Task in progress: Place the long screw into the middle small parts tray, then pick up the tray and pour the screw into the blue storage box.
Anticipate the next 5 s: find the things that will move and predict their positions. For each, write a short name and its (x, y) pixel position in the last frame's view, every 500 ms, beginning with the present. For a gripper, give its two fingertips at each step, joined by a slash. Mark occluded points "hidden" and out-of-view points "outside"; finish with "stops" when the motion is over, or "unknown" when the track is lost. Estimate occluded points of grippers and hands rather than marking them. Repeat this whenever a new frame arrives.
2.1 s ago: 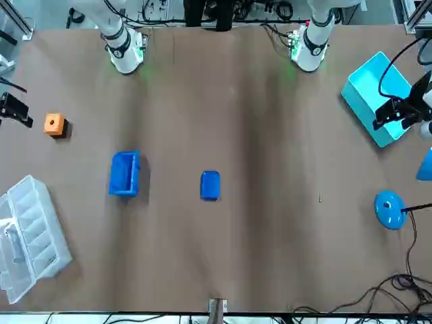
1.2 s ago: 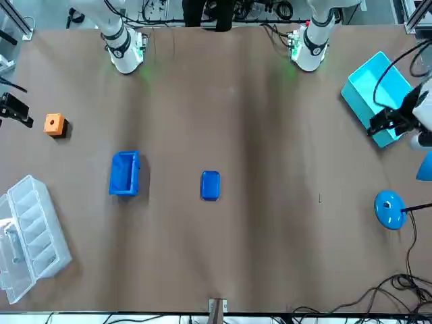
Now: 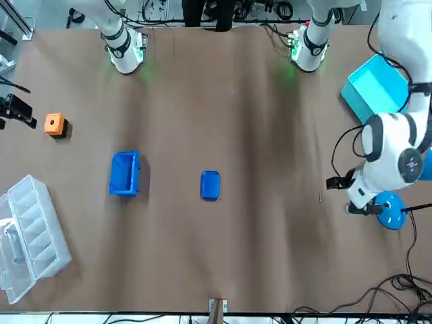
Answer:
left gripper: (35, 128)/(3, 129) (36, 129)/(4, 129) (38, 129)/(6, 130) (40, 129)/(9, 131) (46, 131)/(16, 133) (67, 140)/(40, 145) (92, 150)/(67, 157) (104, 153)/(81, 161) (116, 155)/(95, 163) (126, 161)/(107, 168) (140, 171)/(122, 177)
right gripper: (327, 188)/(347, 189) (321, 193)/(334, 194) (318, 196)/(328, 197) (317, 197)/(326, 198) (317, 198)/(324, 199) (318, 199)/(322, 199) (319, 199)/(322, 199) (318, 200)/(321, 200) (308, 196)/(311, 196) (281, 183)/(283, 183) (246, 176)/(248, 177)

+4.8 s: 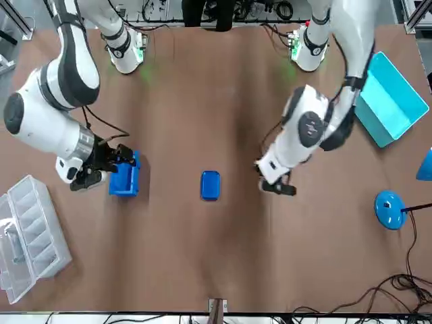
left gripper: (135, 165)/(117, 172) (146, 178)/(129, 185) (158, 185)/(142, 189) (164, 187)/(149, 189) (170, 187)/(155, 189) (178, 187)/(164, 188) (191, 186)/(180, 187) (200, 186)/(191, 186) (203, 185)/(195, 186) (204, 184)/(198, 185) (205, 183)/(200, 185)
right gripper: (259, 173)/(261, 174) (226, 181)/(229, 181) (211, 183)/(214, 184) (207, 184)/(210, 184) (205, 184)/(210, 185) (204, 186)/(214, 188) (229, 184)/(246, 186) (278, 171)/(302, 172) (329, 148)/(360, 148) (360, 131)/(392, 131) (371, 126)/(402, 126)

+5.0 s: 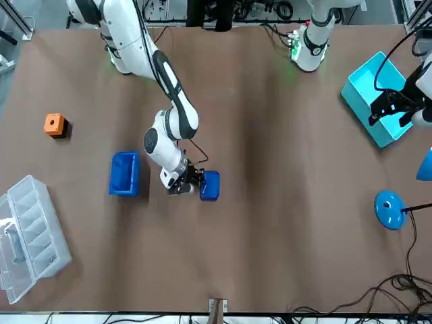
long screw: (206, 184) (206, 184) (207, 184) (208, 184) (208, 185) (206, 187) (199, 193) (180, 194) (153, 193) (124, 192) (109, 185)
small blue parts tray: (211, 185) (211, 185) (211, 185) (212, 185) (212, 186) (210, 188) (203, 194) (184, 195) (158, 195) (129, 194) (114, 186)
left gripper: (205, 183)/(200, 185) (205, 182)/(202, 184) (205, 182)/(202, 184) (205, 181)/(203, 183) (205, 182)/(204, 184) (203, 184)/(201, 186) (195, 190)/(194, 192) (177, 191)/(175, 193) (150, 191)/(148, 193) (119, 191)/(118, 193) (105, 185)/(104, 187)
right gripper: (371, 126)/(402, 126) (367, 129)/(399, 131) (364, 131)/(396, 133) (362, 132)/(393, 135) (359, 133)/(390, 136) (358, 134)/(389, 138) stops

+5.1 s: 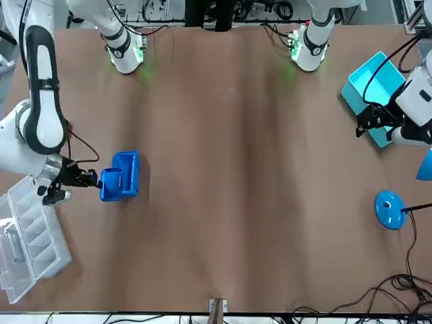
long screw: (106, 184) (100, 176) (97, 172) hidden hidden hidden hidden hidden hidden hidden hidden
small blue parts tray: (111, 185) (105, 177) (101, 172) (100, 169) (101, 168) (101, 169) (100, 171) (101, 171) (104, 171) (107, 170) (109, 169)
left gripper: (103, 184)/(101, 186) (96, 177)/(95, 179) (94, 172)/(92, 174) (94, 170)/(92, 172) (95, 168)/(94, 170) (97, 168)/(95, 170) (98, 170)/(97, 172) (101, 170)/(100, 172) (107, 170)/(105, 172) (111, 168)/(110, 171) (114, 168)/(113, 170)

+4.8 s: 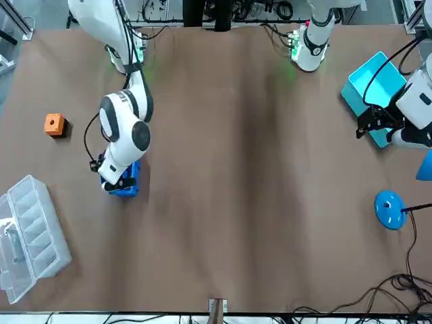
small blue parts tray: (109, 169) (111, 168) (110, 167) (136, 164) (182, 166) (217, 178) (228, 184) stops
left gripper: (113, 168)/(112, 170) (115, 168)/(114, 170) (114, 167)/(113, 169) (135, 163)/(134, 165) (178, 164)/(176, 166) (212, 175)/(211, 177) (224, 180)/(221, 183) (223, 180)/(218, 185) (218, 182)/(211, 187) (184, 199)/(169, 200) (132, 191)/(109, 191)

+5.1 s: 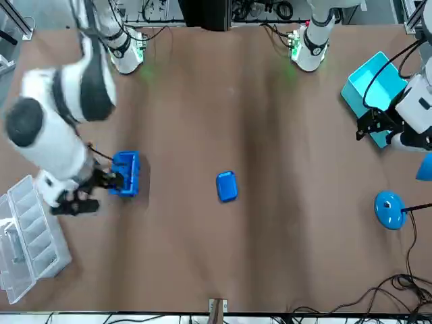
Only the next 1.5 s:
left gripper: (121, 188)/(97, 188) (71, 167)/(39, 168) (48, 136)/(16, 139) (51, 136)/(18, 139)

